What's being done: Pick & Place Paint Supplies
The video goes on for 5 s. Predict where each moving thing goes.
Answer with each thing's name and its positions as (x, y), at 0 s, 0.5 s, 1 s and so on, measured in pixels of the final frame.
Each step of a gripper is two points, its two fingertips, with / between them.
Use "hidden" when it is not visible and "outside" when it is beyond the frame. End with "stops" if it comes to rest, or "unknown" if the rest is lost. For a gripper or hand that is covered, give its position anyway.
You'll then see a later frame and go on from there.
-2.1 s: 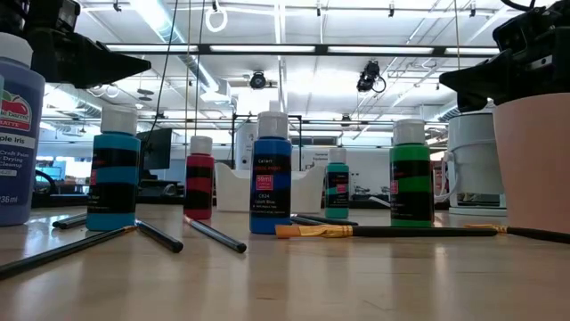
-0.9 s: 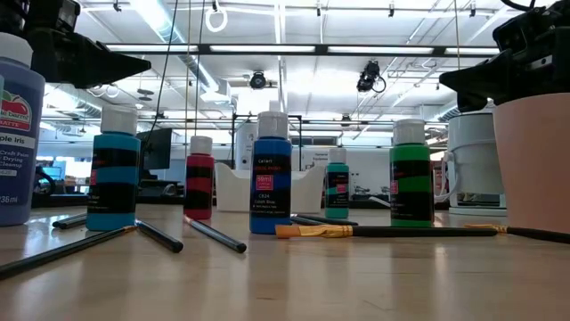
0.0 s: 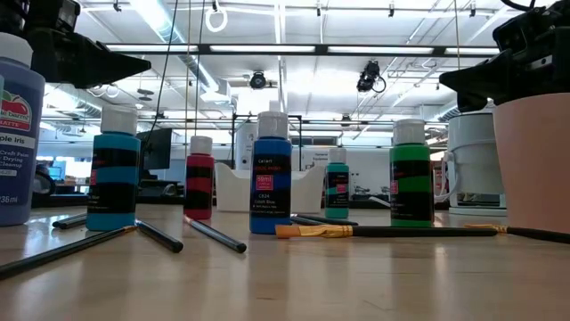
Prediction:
large purple paint bottle: (9, 132) (9, 132) (9, 132) (9, 132) (9, 132) (10, 132) (33, 117) (89, 81) (144, 60) (197, 101) (238, 138)
robot's left gripper: (150, 67)/(148, 67) (149, 65)/(145, 63) outside outside (71, 8)/outside (63, 28)/(2, 2) (51, 62)/outside (75, 38)/(42, 23) outside (229, 45)/(234, 40) (251, 102)/(259, 100)
robot's right gripper: (441, 78)/(440, 79) (441, 78)/(440, 79) (439, 69)/(438, 70) (440, 31)/(439, 31) (445, 20)/(445, 21) (448, 17)/(447, 18) (448, 17)/(447, 18) (448, 16)/(447, 17) (444, 21)/(444, 22) (447, 10)/(446, 11) (443, 13)/(443, 13)

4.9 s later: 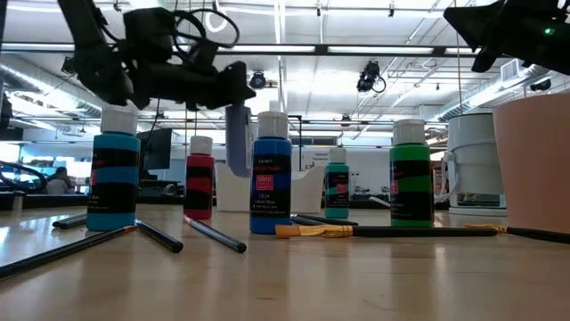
large purple paint bottle: (239, 134) (234, 157) (232, 166) stops
robot's left gripper: (248, 97)/(255, 95) (244, 127)/(252, 127) (242, 121)/(256, 123) (235, 39)/(247, 31) (199, 19)/outside (198, 16)/outside (174, 29)/(152, 2) outside outside outside outside
robot's right gripper: (443, 12)/(443, 13) (443, 13)/(442, 14) (441, 16)/(441, 17) (427, 37)/(427, 38) (429, 29)/(429, 30) (432, 24)/(431, 25) (437, 21)/(427, 34) outside/(442, 7) outside/(442, 6) outside/(441, 8) outside/(438, 12)

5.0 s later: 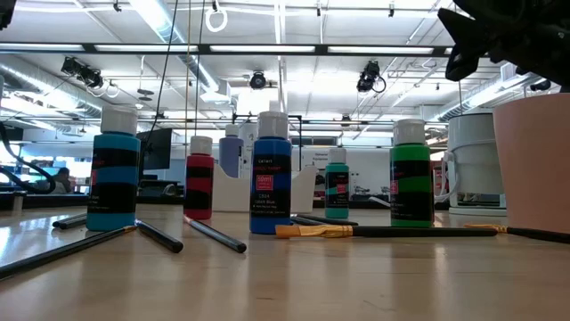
large yellow paint bottle: hidden hidden hidden (68, 16) (211, 42) (228, 108) (215, 137) (218, 158) (216, 164) stops
robot's left gripper: outside outside outside outside (244, 8)/(244, 5) (245, 73)/(247, 70) (230, 102)/(233, 99) (236, 133)/(240, 131) (235, 130)/(238, 129) (232, 129)/(238, 127) (225, 66)/(229, 59)
robot's right gripper: outside/(438, 12) outside/(438, 11) outside/(442, 3) outside outside outside outside outside outside outside outside

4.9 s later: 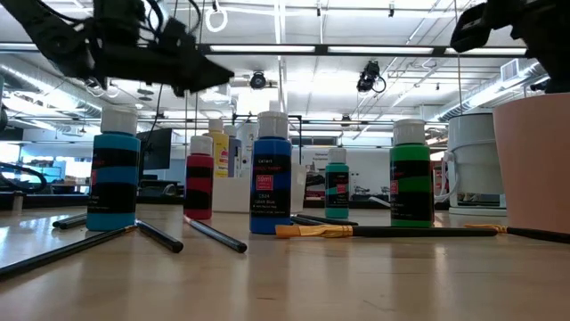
large teal paint bottle: hidden hidden hidden hidden hidden hidden hidden hidden (354, 4) (282, 69) (256, 135)
robot's left gripper: (228, 77)/(233, 71) (220, 55)/(222, 46) (221, 54)/(222, 43) (221, 54)/(222, 42) (221, 52)/(222, 40) (221, 52)/(222, 40) (221, 52)/(222, 40) (221, 52)/(222, 40) stops
robot's right gripper: outside outside outside outside outside outside outside outside outside (265, 19)/(272, 24) (243, 100)/(251, 103)

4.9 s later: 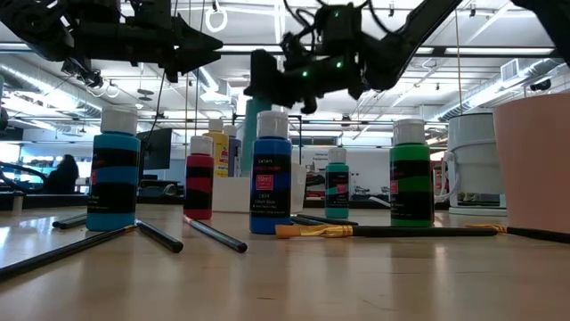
large teal paint bottle: (256, 131) (257, 152) (254, 163) stops
robot's right gripper: (244, 91)/(251, 95) (247, 121)/(254, 124) (245, 124)/(252, 128) (235, 132)/(243, 135) (231, 129)/(241, 133) (227, 103)/(237, 108) (272, 107)/(277, 114) (316, 136)/(322, 141) (320, 150)/(326, 153) (330, 144)/(334, 147) (335, 147)/(339, 149)

